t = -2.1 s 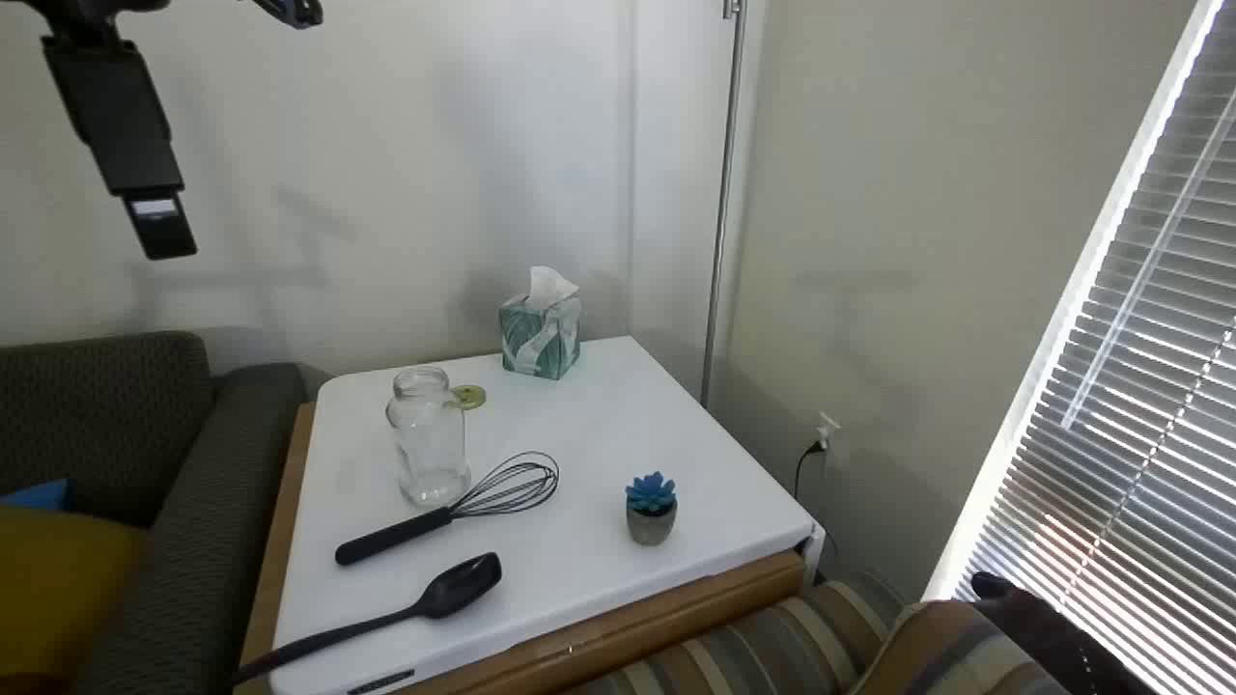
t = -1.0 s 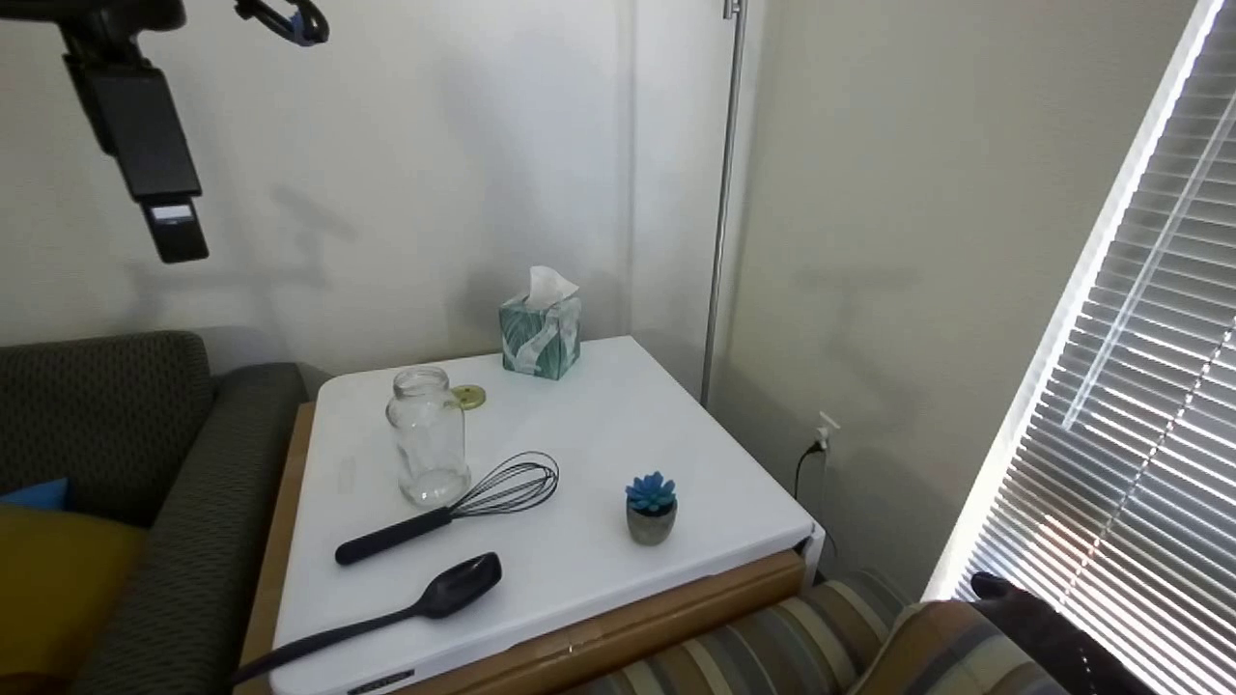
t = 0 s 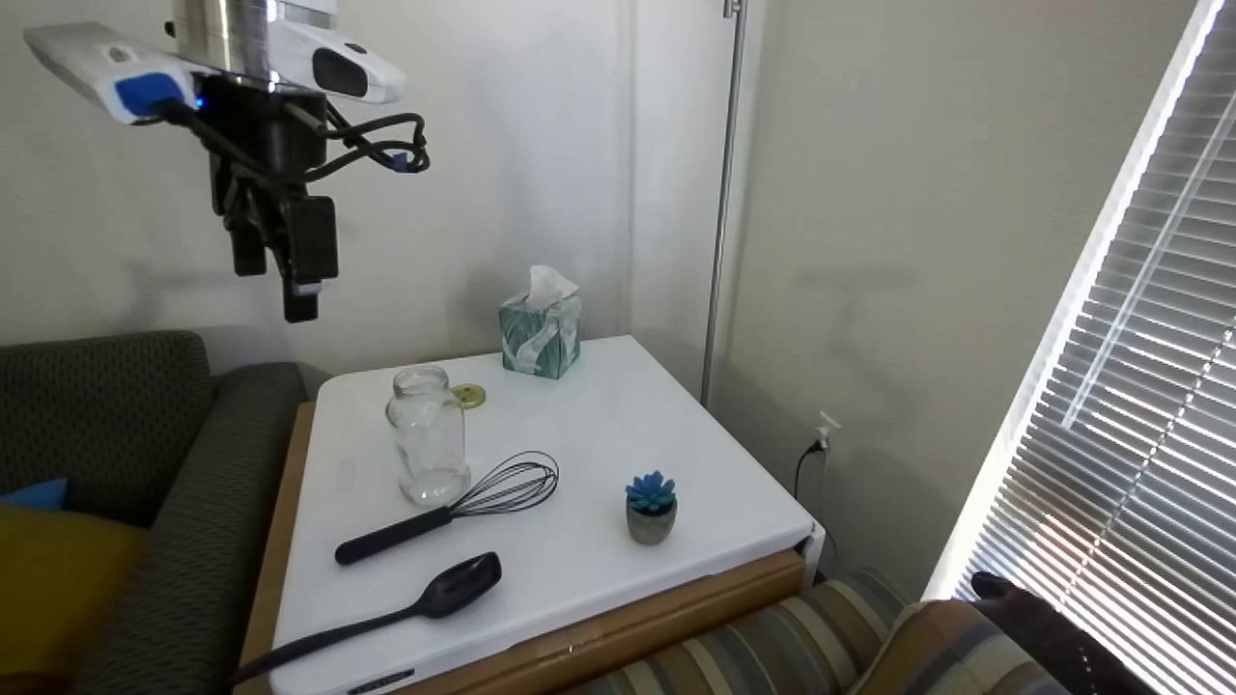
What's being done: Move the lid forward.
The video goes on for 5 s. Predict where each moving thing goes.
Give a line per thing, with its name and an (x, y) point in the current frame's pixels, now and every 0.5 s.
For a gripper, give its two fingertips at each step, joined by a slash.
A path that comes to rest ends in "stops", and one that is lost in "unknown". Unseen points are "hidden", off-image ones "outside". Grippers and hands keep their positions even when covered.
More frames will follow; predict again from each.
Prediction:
gripper: (307, 317)/(258, 277) (311, 291)/(249, 260) (369, 264)/(302, 240) (368, 282)/(299, 259) (352, 272)/(272, 262) (378, 261)/(299, 267) (436, 275)/(368, 282) (430, 282)/(364, 290) (403, 326)/(337, 334) (405, 356)/(340, 363) (408, 405)/(344, 410)

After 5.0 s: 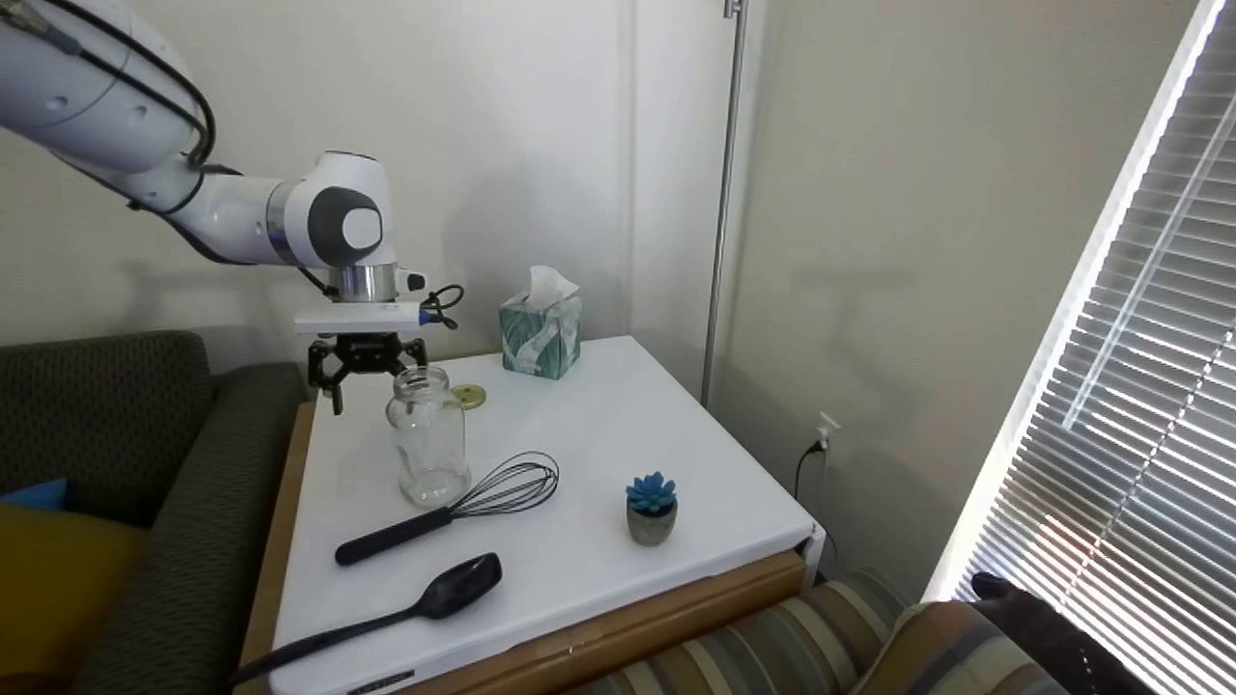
gripper: (408, 405)/(344, 410) (410, 405)/(347, 410) (434, 405)/(376, 409) (434, 414)/(379, 416) (453, 402)/(400, 405) (456, 397)/(404, 401) (468, 382)/(417, 386) (478, 375)/(427, 379) (481, 385)/(431, 389) stops

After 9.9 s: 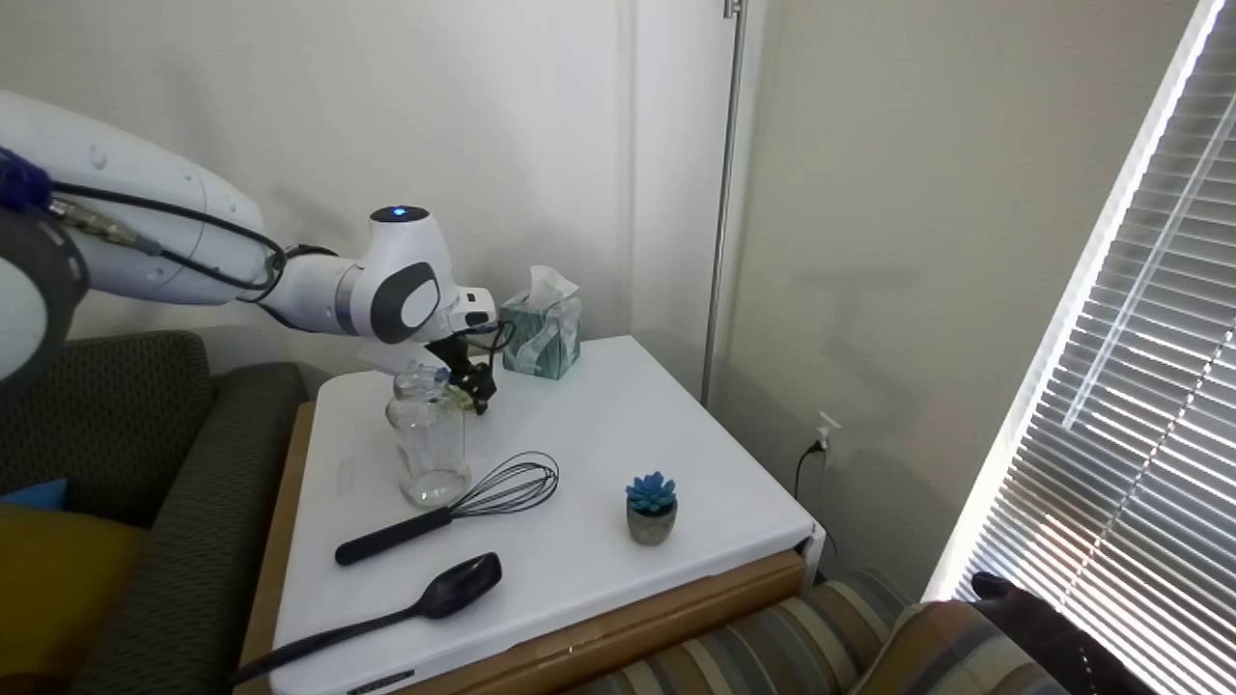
gold jar lid: (463, 398) (463, 398) (459, 396) (455, 393) (447, 393) (430, 398) (413, 402) (397, 410) (389, 425) (390, 444) (387, 447)
gripper: (481, 408)/(439, 394) (484, 406)/(447, 388) (483, 403)/(457, 389) (480, 401)/(452, 388) (468, 398)/(438, 388) (453, 399)/(420, 391) (437, 399)/(400, 396) (423, 400)/(382, 403) (412, 418)/(368, 425) (418, 434)/(373, 447) (415, 433)/(370, 446)

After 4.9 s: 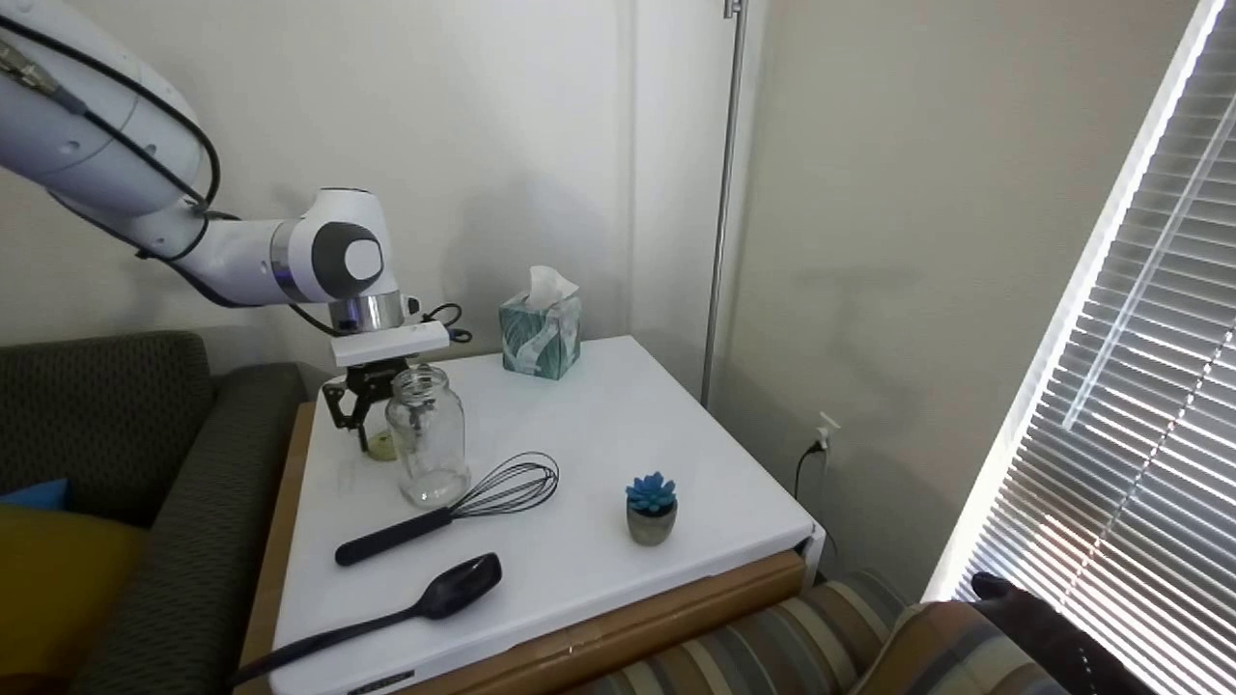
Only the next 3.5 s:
gripper: (415, 433)/(370, 446) (411, 437)/(364, 450) (405, 447)/(357, 461) (404, 448)/(349, 464) (411, 438)/(346, 457) (418, 417)/(354, 436) (423, 361)/(360, 380) (406, 304)/(339, 311)

